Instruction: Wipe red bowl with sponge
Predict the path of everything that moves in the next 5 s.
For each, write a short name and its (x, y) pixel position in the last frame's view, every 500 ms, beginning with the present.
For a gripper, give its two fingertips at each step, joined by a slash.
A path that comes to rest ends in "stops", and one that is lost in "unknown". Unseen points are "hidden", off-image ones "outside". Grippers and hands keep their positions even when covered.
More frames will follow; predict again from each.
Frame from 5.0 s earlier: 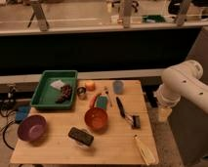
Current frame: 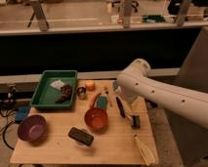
robot's right gripper: (132, 110)/(114, 94) (129, 109)/(110, 95) (125, 108)/(106, 95) (119, 106)/(107, 99) (114, 105)/(111, 103) (114, 107)/(111, 106) (113, 109)/(110, 108) (111, 111)/(109, 110) (109, 113)/(107, 112) (107, 115)/(105, 113) (112, 113)/(102, 107)

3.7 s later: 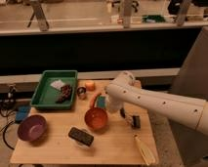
robot's right gripper: (110, 112)/(108, 111) (108, 114)/(106, 113) (108, 115)/(104, 113) (112, 109)/(98, 102) (107, 104)/(87, 97) (106, 104)/(87, 98) (108, 104)/(89, 99) (110, 104)/(94, 99) (110, 104)/(95, 101) (108, 105)/(97, 102) (105, 105)/(100, 104)

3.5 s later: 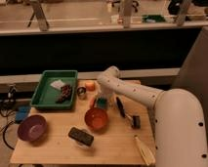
green sponge: (102, 103) (102, 104) (102, 105) (102, 106) (102, 107) (102, 108) (102, 107) (102, 104) (102, 101) (100, 111) (98, 121)
red bowl: (96, 119) (96, 120) (96, 121) (95, 122) (95, 124) (94, 125) (94, 125) (95, 124) stops
robot's right gripper: (110, 104)/(94, 99) (110, 104)/(95, 101) (108, 105)/(97, 102) (105, 105)/(100, 104) (103, 104)/(102, 104) (103, 105)/(102, 105) (102, 105)/(101, 105) (102, 94)/(100, 94) (103, 100)/(102, 99) (103, 109)/(102, 108) (99, 116)/(97, 116)

